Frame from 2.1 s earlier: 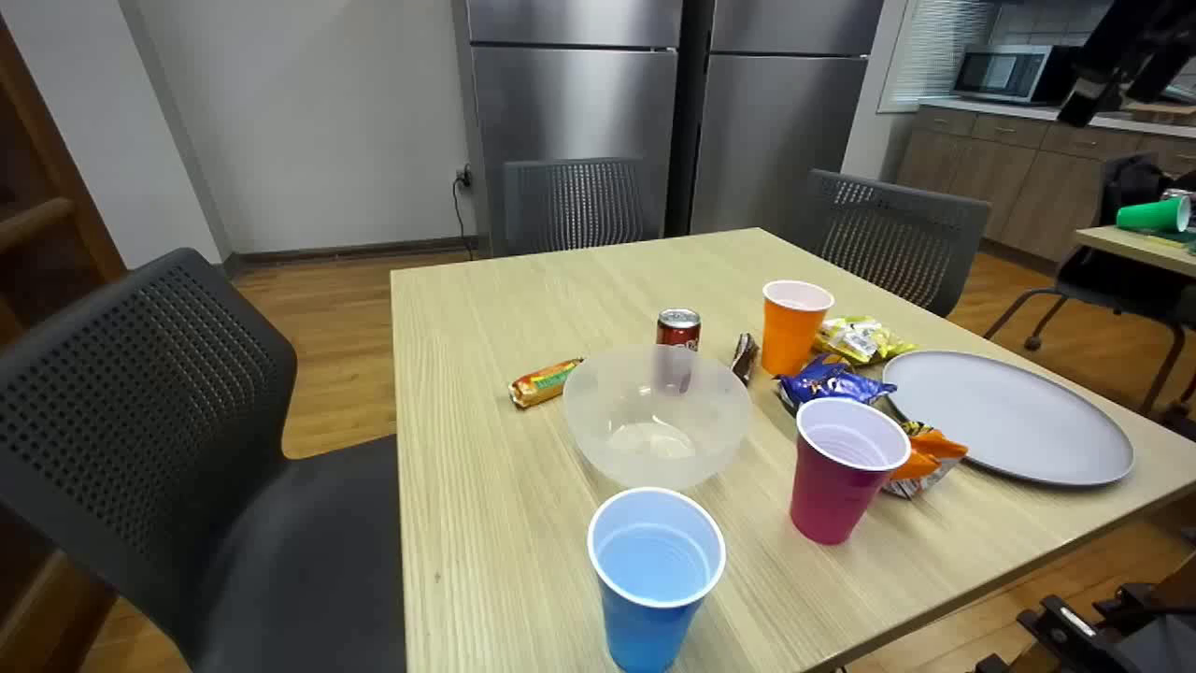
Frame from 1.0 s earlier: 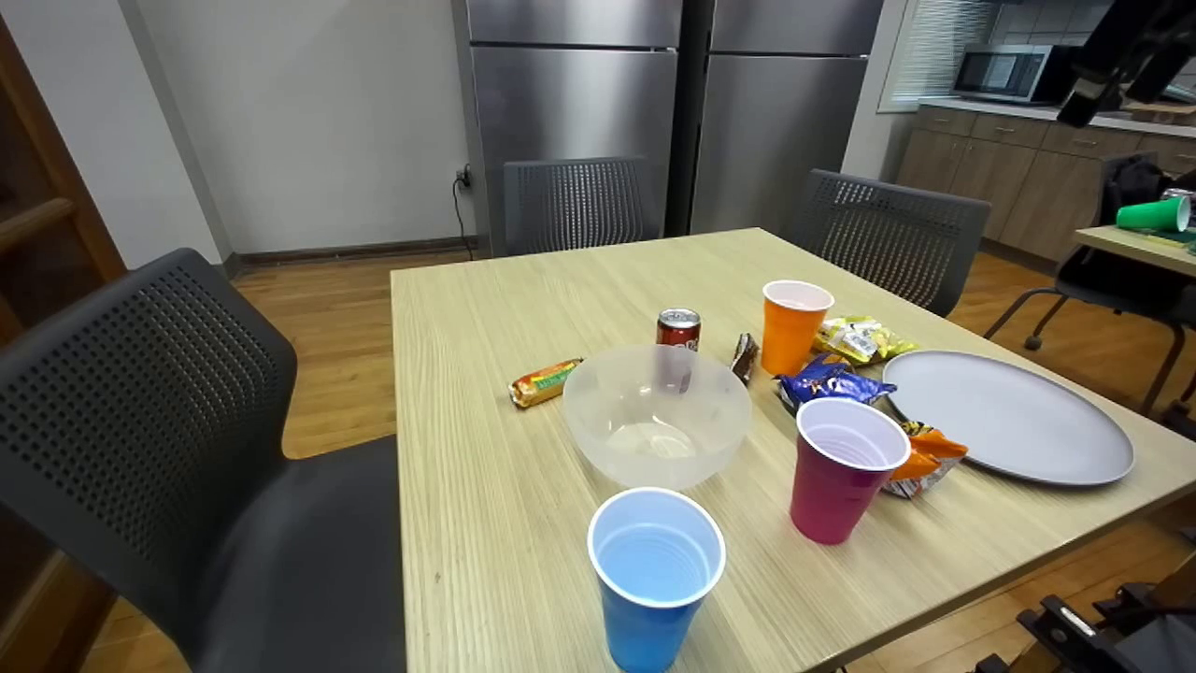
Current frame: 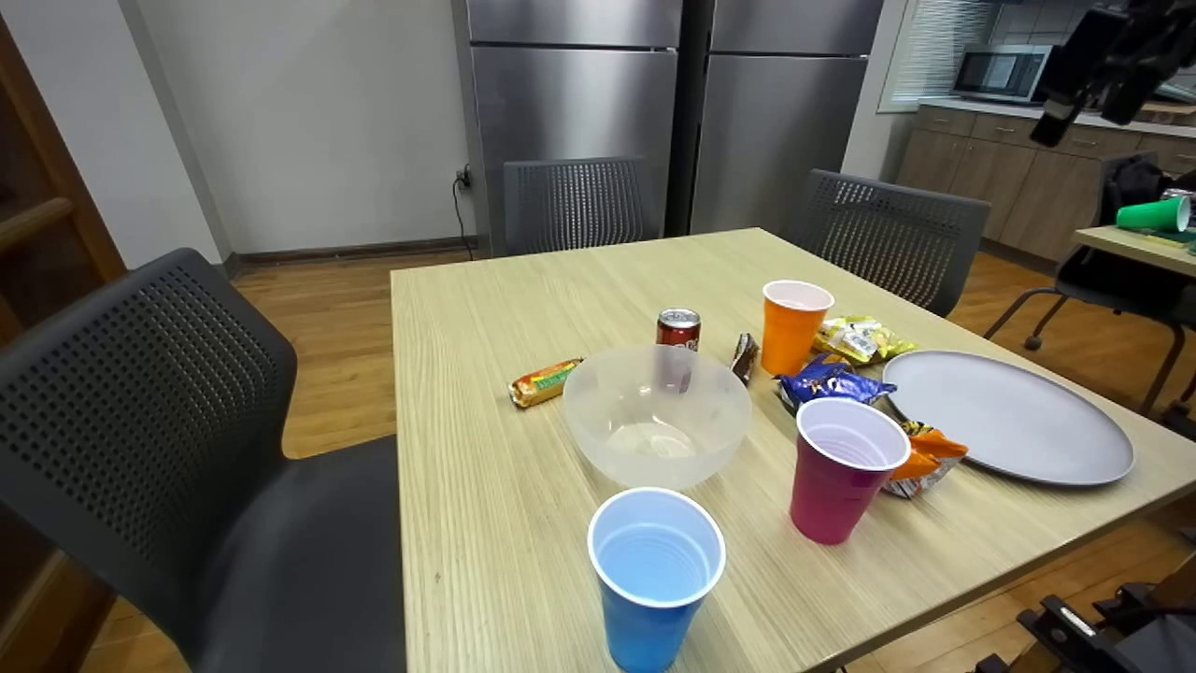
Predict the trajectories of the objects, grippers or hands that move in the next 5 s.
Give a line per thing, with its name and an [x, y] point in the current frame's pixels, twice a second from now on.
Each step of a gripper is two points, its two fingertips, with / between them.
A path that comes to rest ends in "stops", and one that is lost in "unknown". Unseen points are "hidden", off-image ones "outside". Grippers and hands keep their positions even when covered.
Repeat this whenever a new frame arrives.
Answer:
gripper: [1106, 119]/[1045, 143] [1056, 144]/[990, 162] [996, 178]/[925, 187] [953, 205]/[880, 211] [922, 229]/[851, 234] [905, 249]/[834, 254] [891, 270]/[821, 276] [880, 284]/[811, 291] [877, 294]/[809, 301] [874, 300]/[807, 308] [853, 311]/[820, 315]

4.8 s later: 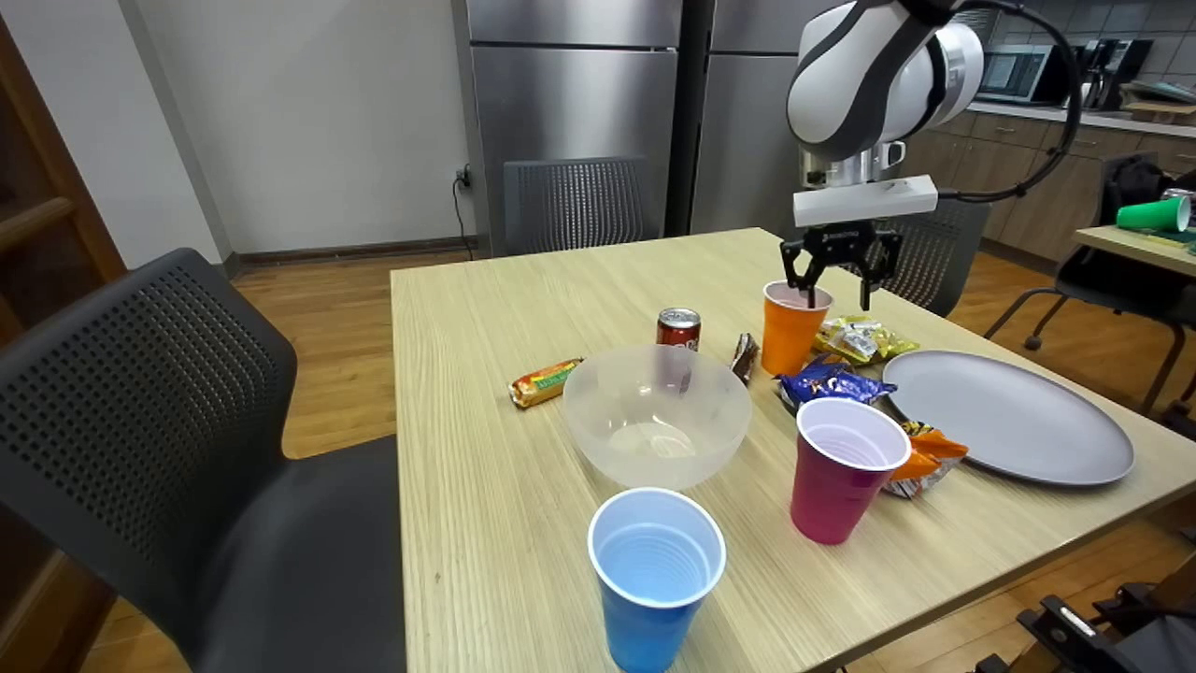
orange plastic cup: [792, 325] [798, 327] [797, 322] [797, 308] [812, 280] [856, 271] [916, 276] [980, 297] [1046, 327] [1046, 342] [1044, 352]
gripper: [862, 308]/[813, 313] [840, 314]/[830, 315] [829, 302]/[825, 303] [828, 286]/[825, 287] [844, 257]/[840, 257] [890, 234]/[886, 234] [957, 244]/[952, 243] [1032, 272]/[1027, 272] [1097, 305]/[1091, 304] [1104, 328]/[1098, 327] [1091, 328]/[1085, 328]

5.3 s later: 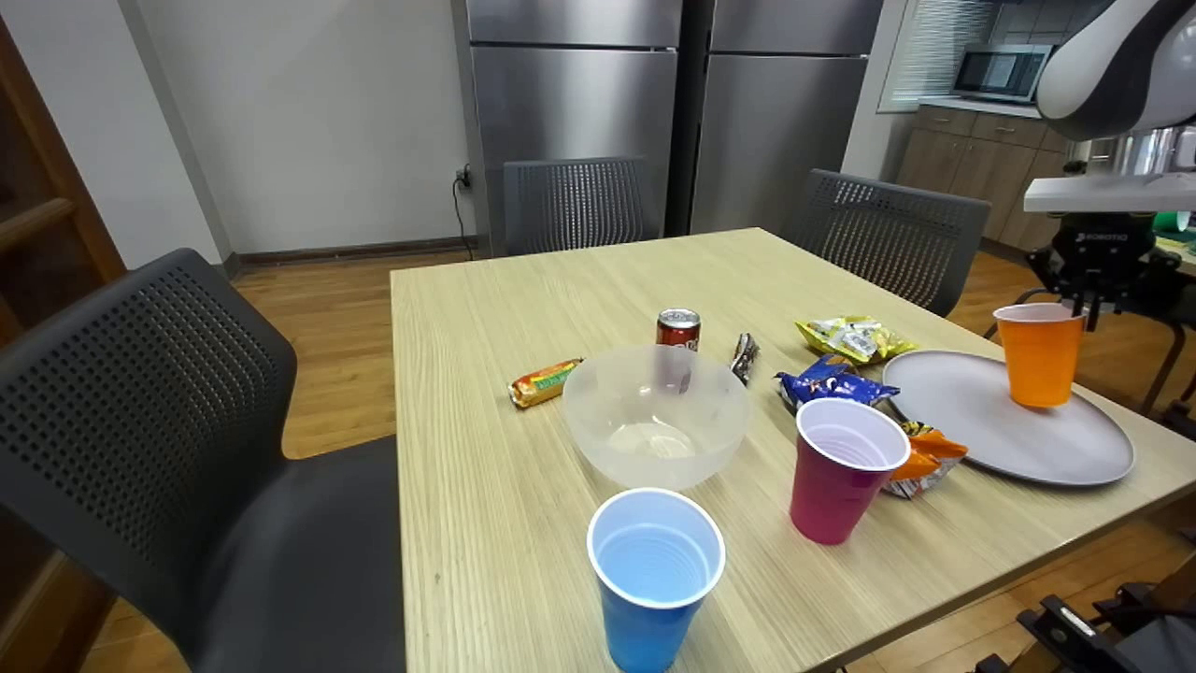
orange plastic cup: [1041, 353] [1034, 348] [1032, 344] [1050, 346] [1048, 351] [1044, 355] [1036, 355] [1023, 355] stops
gripper: [1091, 330]/[1078, 328] [1117, 327]/[1050, 321] [1140, 328]/[1056, 321] [1114, 341]/[1087, 339] [1094, 342]/[1089, 342] [1088, 343]/[1083, 343] [1081, 344]/[1076, 343] [1061, 345]/[1056, 344] [1061, 348]/[1050, 346] [1096, 345]/[1032, 336] [1138, 313]/[1041, 303]

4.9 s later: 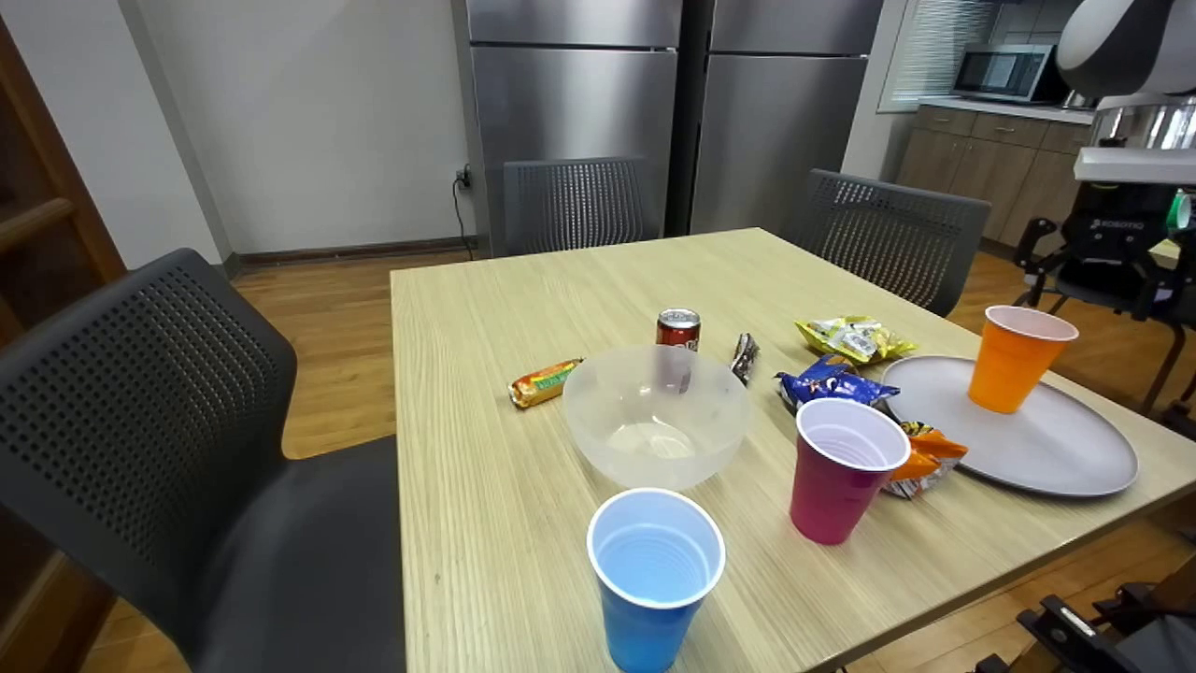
gripper: [1134, 319]/[1038, 308] [1142, 270]/[1045, 263] [1094, 242]/[1005, 242] [1096, 242]/[1006, 242] [1068, 255]/[980, 249] [999, 266]/[917, 252] [932, 268]/[861, 250] [899, 284]/[836, 265] [884, 305]/[825, 288] [874, 321]/[818, 304] [870, 331]/[818, 317]

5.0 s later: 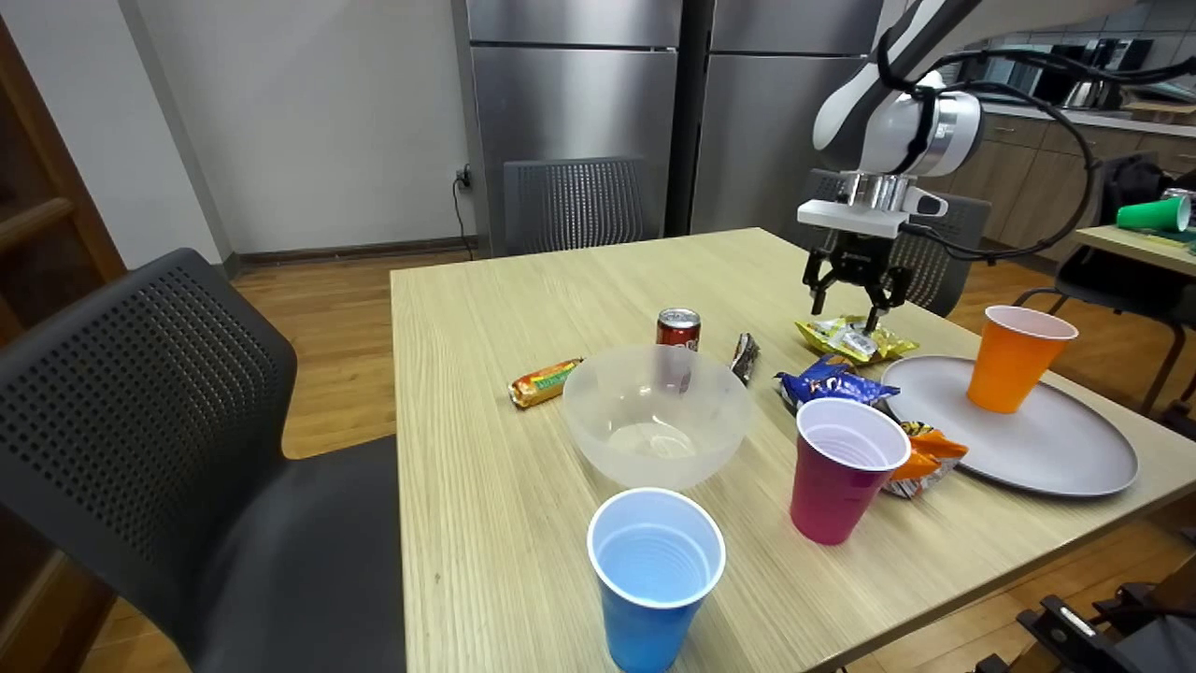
yellow snack bag: [856, 340] [844, 335] [839, 328] [836, 321] [827, 295] [816, 276] [803, 271] [790, 266] [789, 275] [785, 298] [777, 322]
gripper: [870, 331]/[818, 317] [851, 332]/[830, 326] [838, 322]/[838, 321] [837, 313]/[836, 313] [829, 280]/[828, 280] [815, 260]/[814, 260] [802, 250]/[801, 250] [792, 251]/[791, 251] [791, 258]/[790, 258] [784, 279]/[783, 279] [771, 302]/[770, 302]

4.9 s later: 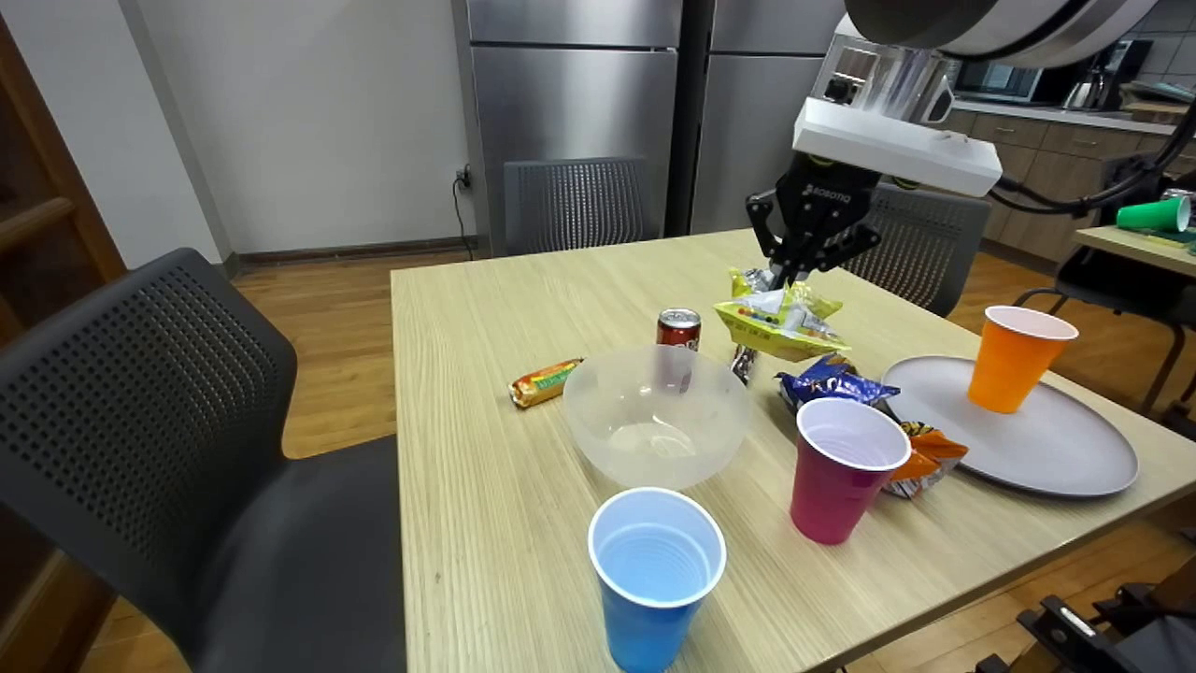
yellow snack bag: [781, 318] [764, 334] [738, 359] [711, 375] [684, 387] [679, 398] [688, 413] stops
gripper: [776, 296]/[775, 296] [753, 312]/[752, 312] [728, 336]/[727, 336] [702, 359]/[701, 359] [674, 368]/[673, 368] [669, 381]/[668, 381] [679, 400]/[678, 400] [685, 407]/[669, 407] [701, 384]/[641, 384] [722, 338]/[646, 330] [771, 307]/[697, 296]

